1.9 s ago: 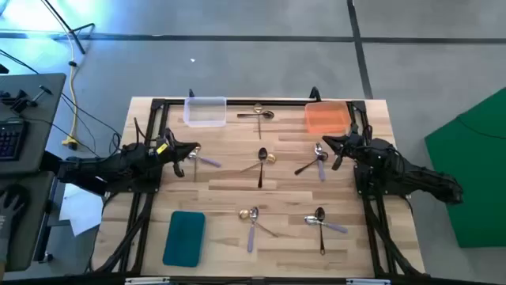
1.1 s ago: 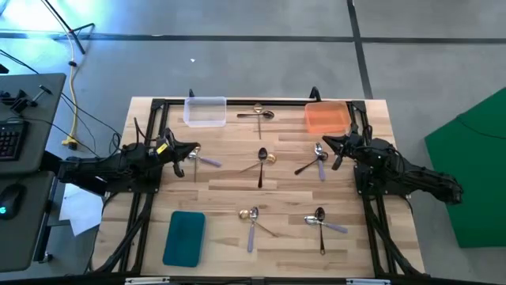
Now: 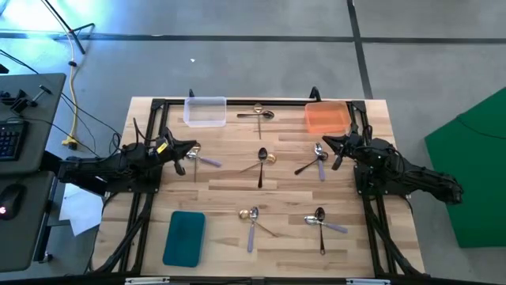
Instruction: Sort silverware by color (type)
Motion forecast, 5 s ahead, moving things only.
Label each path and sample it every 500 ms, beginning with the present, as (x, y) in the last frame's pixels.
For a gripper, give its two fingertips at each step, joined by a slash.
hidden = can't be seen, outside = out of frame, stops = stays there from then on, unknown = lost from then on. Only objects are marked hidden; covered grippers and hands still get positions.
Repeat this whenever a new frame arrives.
black spoon: (312, 163) (312, 163) (312, 163) (312, 163) (312, 163) (312, 163) (312, 163) (315, 150) (317, 134) (320, 118) (328, 112)
robot's right gripper: (323, 137)/(323, 137) (324, 135)/(324, 135) (326, 133)/(326, 133) (308, 137)/(308, 137) (301, 141)/(301, 140) (305, 157)/(307, 148) (312, 165)/(312, 157) (313, 164)/(313, 162) (304, 152)/(304, 152) (326, 118)/(326, 118) (327, 112)/(327, 112)

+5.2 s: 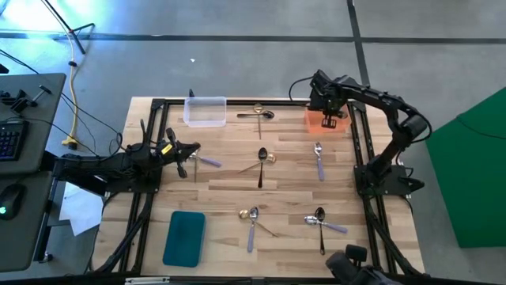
robot's left gripper: (200, 146)/(200, 146) (200, 145)/(200, 145) (200, 144)/(200, 144) (200, 144)/(200, 144) (200, 145)/(200, 145) (200, 146)/(200, 146) (202, 152)/(202, 152) (204, 159)/(204, 159) (210, 160)/(210, 160) (217, 161)/(217, 161) (234, 160)/(235, 160)
robot's right gripper: (329, 113)/(329, 113) (327, 117)/(327, 117) (325, 115)/(325, 115) (326, 114)/(327, 114) (325, 117)/(326, 114) (315, 103)/(316, 103) (304, 112)/(304, 112) (296, 130)/(296, 130) (288, 140)/(288, 140) (279, 144)/(279, 144) (280, 137)/(280, 137)

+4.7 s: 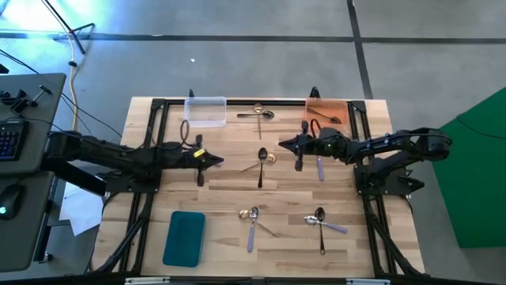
gold spoon: (260, 163) (260, 163) (260, 163) (260, 163) (260, 163) (260, 163) (252, 155) (232, 133) (212, 111) (206, 113) (207, 114)
robot's left gripper: (225, 160)/(225, 160) (240, 156)/(240, 157) (242, 146)/(243, 147) (246, 152)/(247, 156) (250, 161)/(251, 168) (253, 161)/(254, 165) (253, 164)/(253, 164) (242, 135)/(242, 136) (208, 111)/(208, 111) (204, 116)/(204, 116) (204, 117)/(205, 119)
robot's right gripper: (278, 143)/(278, 143) (282, 129)/(282, 129) (286, 119)/(286, 119) (285, 115)/(285, 115) (280, 112)/(280, 112) (281, 113)/(281, 113) (281, 113)/(281, 113) (282, 110)/(282, 110) (282, 110)/(282, 110) stops

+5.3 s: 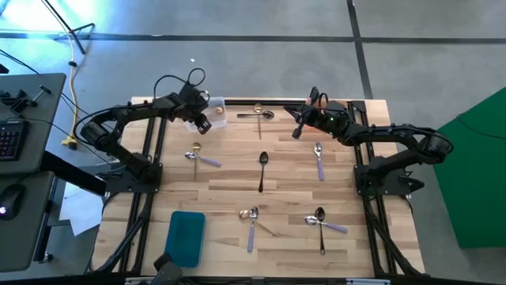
robot's left gripper: (204, 117)/(207, 120) (210, 114)/(212, 116) (234, 117)/(234, 117) (238, 118)/(238, 119) (237, 124)/(237, 124) (240, 139)/(240, 141) (240, 138)/(241, 142) (208, 132)/(208, 132) (195, 126)/(195, 126) (193, 121)/(193, 121) (204, 127)/(204, 127)
robot's right gripper: (284, 107)/(284, 107) (284, 108)/(284, 108) (317, 114)/(317, 114) (331, 116)/(331, 116) (334, 121)/(334, 121) (333, 119)/(333, 119) (320, 114)/(320, 114) (312, 105)/(312, 105) (311, 102)/(311, 102) (313, 102)/(313, 102) (300, 124)/(300, 124)

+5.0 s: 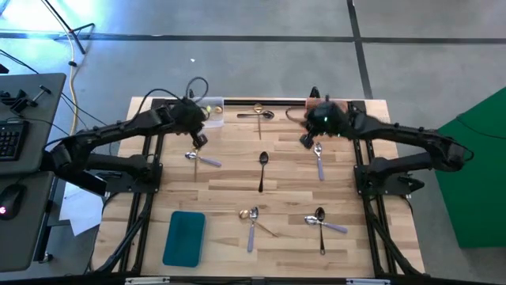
purple-handled spoon: (202, 159) (202, 159) (202, 159) (202, 159) (200, 160) (200, 160) (199, 161) (199, 161) (201, 159) (204, 160) (198, 190)
robot's left gripper: (204, 127)/(204, 127) (208, 156)/(208, 160) (210, 158)/(209, 164) (209, 157)/(209, 157) (209, 160)/(209, 160) (203, 164)/(203, 165) (198, 153)/(196, 159) (196, 155)/(195, 159) (197, 156)/(197, 156) (199, 159)/(199, 159) (195, 191)/(195, 191)
robot's right gripper: (300, 124)/(300, 124) (287, 144)/(287, 144) (286, 147)/(286, 147) stops

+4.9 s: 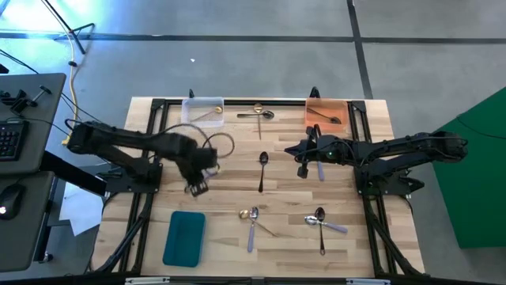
purple-handled spoon: (201, 180) (184, 226) (187, 234) (184, 237) (189, 237) stops
robot's left gripper: (198, 183)/(198, 183) (181, 227)/(181, 227) (184, 237)/(184, 237) (181, 242)/(181, 242) (184, 243)/(185, 243) (186, 239)/(189, 243) (208, 217)/(208, 217) (244, 183)/(244, 183) (242, 159)/(242, 159) (239, 137)/(239, 137) (237, 137)/(237, 137)
robot's right gripper: (284, 150)/(284, 150) (285, 147)/(285, 147) (284, 149)/(284, 149) (284, 149)/(284, 149) (284, 149)/(284, 149) (284, 149)/(284, 149) (284, 148)/(284, 148) (283, 147)/(283, 147) (285, 142)/(285, 142) (287, 132)/(287, 132) (286, 127)/(286, 127)

